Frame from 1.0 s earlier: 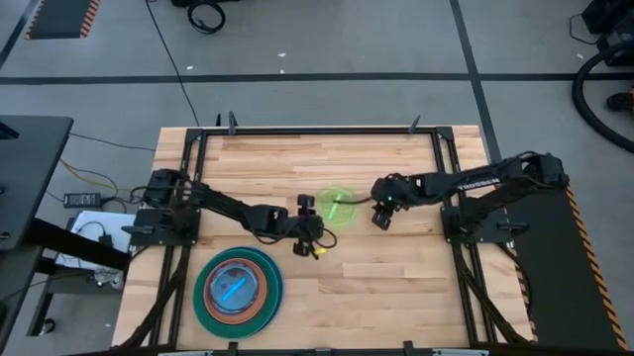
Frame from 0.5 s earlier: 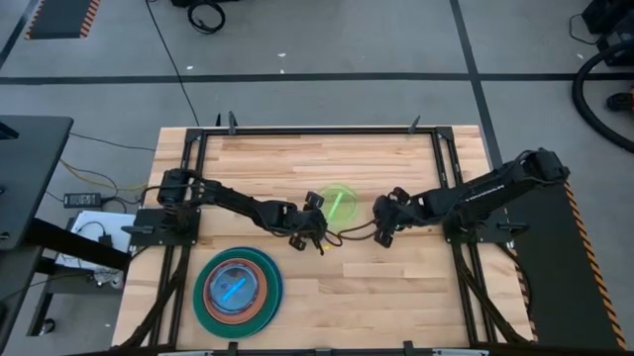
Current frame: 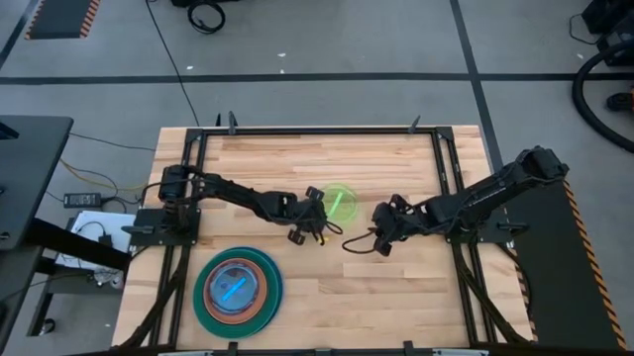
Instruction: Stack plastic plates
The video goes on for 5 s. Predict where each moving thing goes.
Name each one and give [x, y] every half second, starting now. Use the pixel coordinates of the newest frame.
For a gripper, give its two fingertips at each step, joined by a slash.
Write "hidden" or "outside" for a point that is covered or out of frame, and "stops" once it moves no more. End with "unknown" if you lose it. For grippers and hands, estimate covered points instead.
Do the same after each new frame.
translucent green plastic plate: [337, 205] [324, 212] [311, 219] [293, 231] [265, 256] [237, 281] [233, 284] stops
robot's left gripper: [321, 214]/[317, 221] [319, 222]/[319, 222] [312, 232]/[312, 232] [296, 254]/[296, 255] [270, 284]/[270, 285] [252, 303]/[253, 303] [239, 312]/[239, 312] [238, 309]/[238, 309] [242, 308]/[242, 309] [243, 298]/[250, 308] [240, 299]/[247, 310]
robot's right gripper: [369, 229]/[372, 221] [370, 232]/[373, 225] [370, 224]/[373, 216] [360, 212]/[363, 203] [347, 203]/[349, 194] [343, 196]/[345, 188] [340, 195]/[341, 187] [340, 196]/[341, 187] [340, 195]/[341, 187] [339, 197]/[341, 189] [341, 202]/[342, 194]

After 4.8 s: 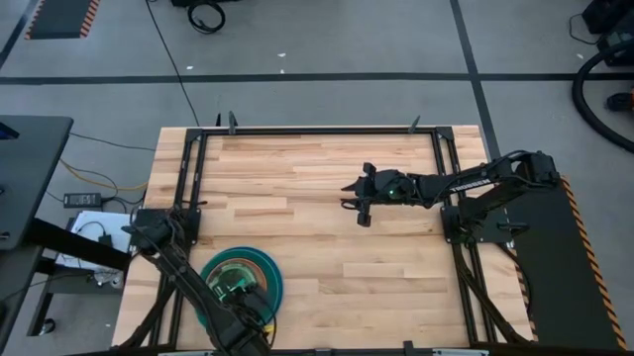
robot's left gripper: [242, 298]/[249, 308] [254, 284]/[259, 293] [286, 248]/[287, 251] [312, 225]/[312, 225] [285, 213]/[285, 213] [260, 217]/[260, 217] [246, 219]/[246, 219] [241, 231]/[240, 232] stops
robot's right gripper: [340, 199]/[342, 191] [346, 206]/[346, 197] [363, 191]/[363, 182] [382, 191]/[382, 183] [394, 184]/[394, 177] [395, 183]/[396, 176] stops

